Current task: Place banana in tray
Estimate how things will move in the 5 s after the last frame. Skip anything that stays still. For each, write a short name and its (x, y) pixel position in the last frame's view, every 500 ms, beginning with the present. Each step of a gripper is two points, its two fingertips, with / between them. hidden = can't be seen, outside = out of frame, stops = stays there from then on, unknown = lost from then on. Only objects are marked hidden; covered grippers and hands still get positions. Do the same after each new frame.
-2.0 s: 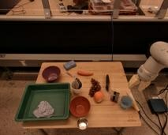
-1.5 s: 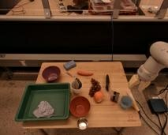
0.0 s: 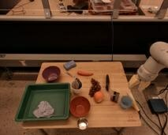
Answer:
robot's right gripper: (140, 90)/(128, 88) (142, 88)/(130, 86) (154, 89)/(141, 86) (154, 89)/(142, 85) (159, 99)/(147, 97) (162, 106)/(151, 105) (162, 106)/(151, 105) (159, 106)/(151, 107) (157, 107)/(149, 110) (155, 109)/(145, 111) (150, 109)/(141, 111)

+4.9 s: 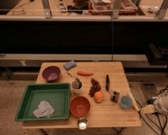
yellow banana: (133, 101) (133, 101) (133, 101) (133, 101) (133, 101) (133, 101) (133, 101) (136, 97) (138, 86) (130, 83) (109, 91)
robot's right gripper: (151, 109)/(142, 112) (148, 109)/(139, 111) (146, 109)/(137, 112) (144, 110)/(136, 112) (143, 110)/(135, 112) (141, 110)/(135, 112) (140, 111)/(138, 112) (144, 106)/(142, 106) (148, 97)/(146, 97) (141, 94)/(139, 95) (122, 100)/(121, 101)

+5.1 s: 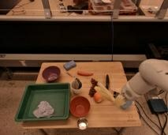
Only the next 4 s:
yellow banana: (105, 93) (79, 119) (68, 130) (66, 131) (62, 115) (51, 103) (44, 99) (47, 104) (48, 105)
robot's right gripper: (118, 103)/(116, 105) (98, 127)/(96, 130) outside outside (80, 122)/(79, 125) (65, 102)/(64, 105) (57, 99)/(51, 108) (62, 103)/(52, 114) (62, 103)/(52, 114)

